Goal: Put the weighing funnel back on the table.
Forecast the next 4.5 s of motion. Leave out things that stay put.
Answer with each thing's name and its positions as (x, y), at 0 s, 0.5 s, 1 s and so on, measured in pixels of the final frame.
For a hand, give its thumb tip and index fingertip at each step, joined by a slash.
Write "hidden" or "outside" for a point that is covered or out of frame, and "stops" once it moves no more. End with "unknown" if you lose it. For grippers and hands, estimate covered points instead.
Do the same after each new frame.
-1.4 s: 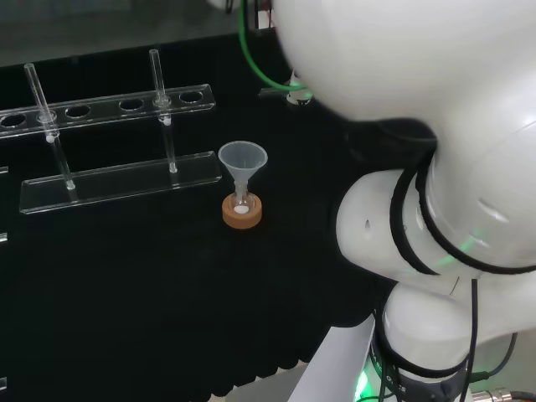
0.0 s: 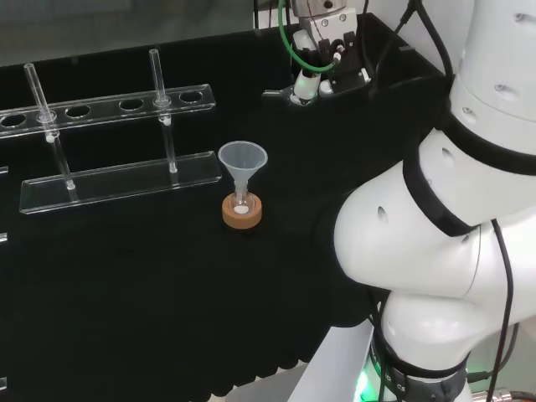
clear glass weighing funnel: (291, 95) (283, 107) (277, 120) (272, 133) (268, 140) (266, 143) (264, 147) stops
five-fingered robot hand: (301, 98)/(303, 89) (293, 109)/(295, 100) (286, 122)/(288, 113) (281, 134)/(283, 126) (277, 141)/(279, 133) (275, 144)/(277, 136) (273, 147)/(276, 139) (272, 149)/(275, 141) stops

